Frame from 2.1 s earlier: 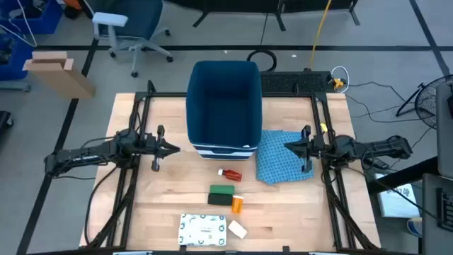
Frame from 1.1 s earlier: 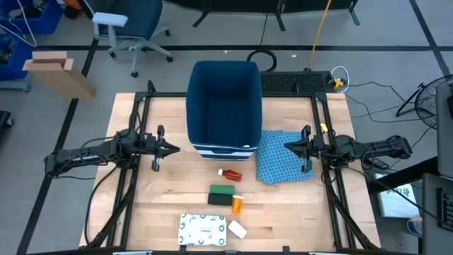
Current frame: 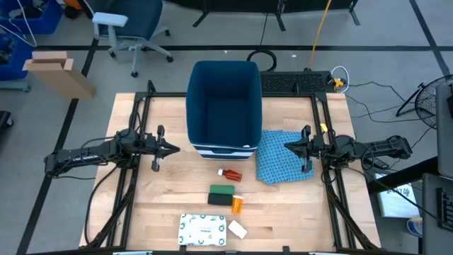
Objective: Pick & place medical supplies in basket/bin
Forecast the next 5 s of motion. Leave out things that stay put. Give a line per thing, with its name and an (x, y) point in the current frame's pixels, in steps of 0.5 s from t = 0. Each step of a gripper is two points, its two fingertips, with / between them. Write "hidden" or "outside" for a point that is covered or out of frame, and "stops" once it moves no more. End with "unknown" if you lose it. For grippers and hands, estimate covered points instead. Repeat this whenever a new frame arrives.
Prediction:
robot's left gripper: (180, 149)/(180, 151) (180, 149)/(180, 151) (180, 149)/(180, 151) (180, 148)/(180, 150) (179, 146)/(179, 147) (177, 159)/(176, 161) (204, 191)/(204, 193) (216, 200)/(213, 211) (220, 197)/(217, 209) (219, 194)/(217, 205) (218, 200)/(217, 204)

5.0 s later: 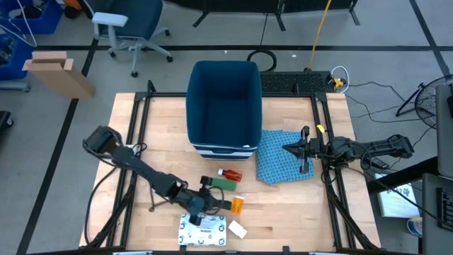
black bandage roll: (220, 203) (196, 179) (177, 156) (188, 140) (214, 114) (239, 119) hidden hidden hidden (241, 131) (241, 131)
robot's left gripper: (218, 200)/(217, 204) (195, 173)/(193, 177) (178, 156)/(177, 161) (180, 144)/(179, 149) (215, 109)/(216, 114) (236, 126)/(235, 130) (236, 137)/(236, 141) (232, 140)/(231, 144) (248, 117)/(248, 131) (213, 105)/(213, 116) (186, 125)/(186, 125)

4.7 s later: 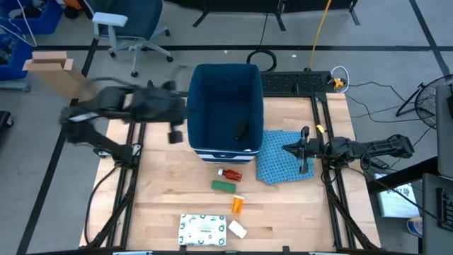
green bandage roll: (224, 186) (224, 186) (224, 186) (224, 186) (224, 186) (224, 186) (224, 186) (221, 188) (217, 191) (222, 198) (249, 188)
orange pill bottle: (237, 204) (237, 204) (237, 204) (237, 204) (237, 204) (237, 204) (237, 204) (243, 210) (253, 220) stops
robot's left gripper: (194, 111)/(194, 113) (186, 137)/(186, 138) (184, 149)/(184, 149) (183, 152)/(183, 153) stops
robot's right gripper: (282, 147)/(282, 147) (283, 146)/(283, 146) (282, 147)/(282, 147) (285, 148)/(285, 148) (251, 171)/(251, 171) (217, 200)/(217, 197) (217, 195)/(218, 182) (224, 194)/(226, 182) (218, 193)/(218, 188) (228, 200)/(226, 195) (275, 185)/(272, 180)

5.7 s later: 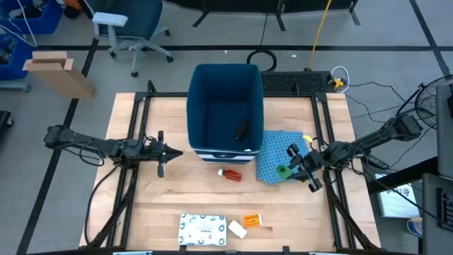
green bandage roll: (287, 174) (260, 141) (236, 104) (228, 100) (225, 103) (224, 97) (214, 115) (216, 131) (216, 131) (217, 129) (218, 127)
robot's right gripper: (285, 175)/(283, 171) (262, 143)/(261, 138) (237, 98)/(238, 94) (222, 115)/(222, 111) (220, 126)/(221, 123) (226, 100)/(227, 96) (216, 115)/(216, 112) (217, 136)/(217, 133) (220, 138)/(220, 135) (217, 117)/(218, 107) (250, 108)/(251, 100)

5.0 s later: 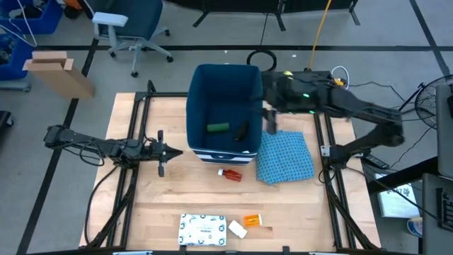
robot's left gripper: (183, 152)/(183, 153) (183, 152)/(183, 152) (183, 149)/(183, 150) (183, 149)/(183, 150) (186, 161)/(186, 162) (212, 178)/(212, 179) (229, 183)/(229, 183) (233, 177)/(229, 188) (235, 171)/(230, 183) (234, 173)/(230, 184) (234, 185)/(231, 190)
robot's right gripper: (250, 108)/(251, 100) (274, 141)/(274, 141) (287, 155)/(287, 155) stops

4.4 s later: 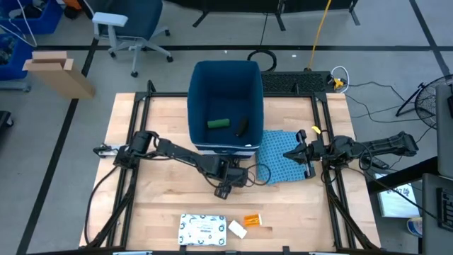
red bottle with white cap: hidden hidden (200, 186) (186, 162) (180, 153) (178, 149) (190, 116) (228, 100) hidden hidden hidden
robot's left gripper: (235, 172)/(230, 184) (233, 184)/(230, 189) (218, 190)/(213, 197) (189, 155)/(186, 163) (184, 147)/(183, 155) (183, 147)/(182, 155) (187, 109)/(189, 118) (228, 88)/(231, 96) (243, 118)/(243, 125) (240, 137)/(239, 143) (232, 148)/(231, 153)

